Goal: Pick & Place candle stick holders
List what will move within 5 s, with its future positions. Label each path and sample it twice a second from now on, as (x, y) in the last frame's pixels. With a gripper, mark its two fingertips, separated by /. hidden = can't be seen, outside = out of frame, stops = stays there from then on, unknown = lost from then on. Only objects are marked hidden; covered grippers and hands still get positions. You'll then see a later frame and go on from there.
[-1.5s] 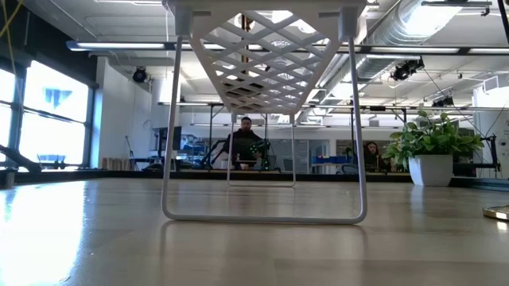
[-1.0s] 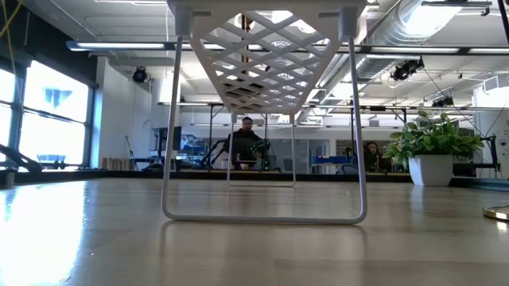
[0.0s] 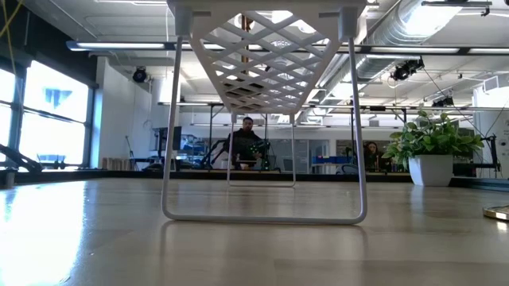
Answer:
ribbed clear glass candle holder: hidden hidden hidden hidden hidden (288, 10) (286, 18) (280, 29) (277, 37) stops
robot's right gripper: outside outside outside outside outside outside outside outside outside/(251, 9) (256, 12)/(250, 22) (256, 13)/(250, 24)

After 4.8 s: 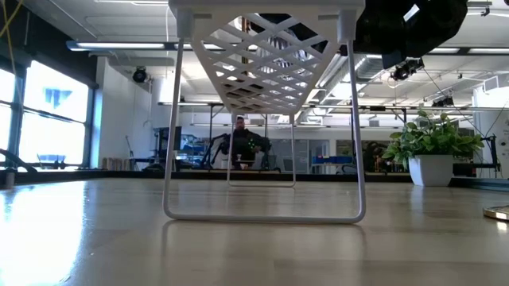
robot's right gripper: (256, 12)/(250, 23) (256, 15)/(250, 25) (256, 16)/(250, 27) (259, 14)/(249, 32) outside/(248, 14) outside outside outside outside outside outside

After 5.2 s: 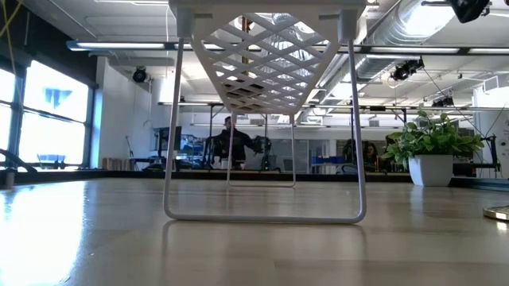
brass candlestick holder: (498, 213) (498, 213) (498, 213) (498, 213) (498, 213) (498, 212) (497, 208) (496, 123) (470, 110) (446, 65) hidden
robot's right gripper: outside outside outside outside outside outside outside/(486, 132) (493, 122)/(486, 125) (452, 102)/(452, 103) (430, 23)/(429, 24) outside

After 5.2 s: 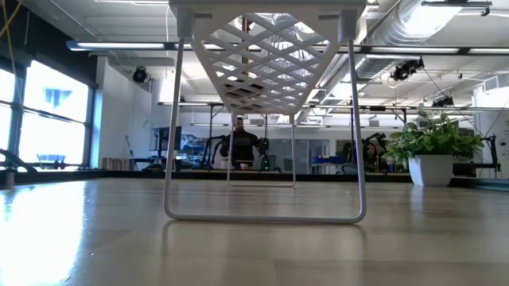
brass candlestick holder: hidden hidden hidden hidden (275, 13) (277, 15) (278, 16) (279, 18) (280, 22) (280, 24) (276, 16)

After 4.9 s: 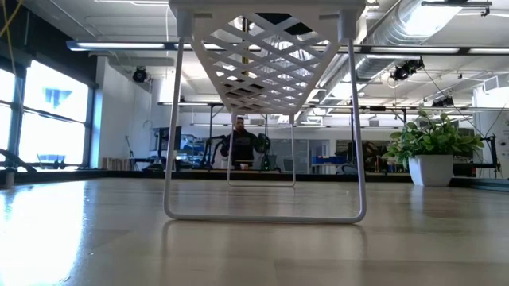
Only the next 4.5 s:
brass candlestick holder: (278, 18) (269, 10) hidden hidden (243, 24) (238, 31) (235, 36) (236, 38) stops

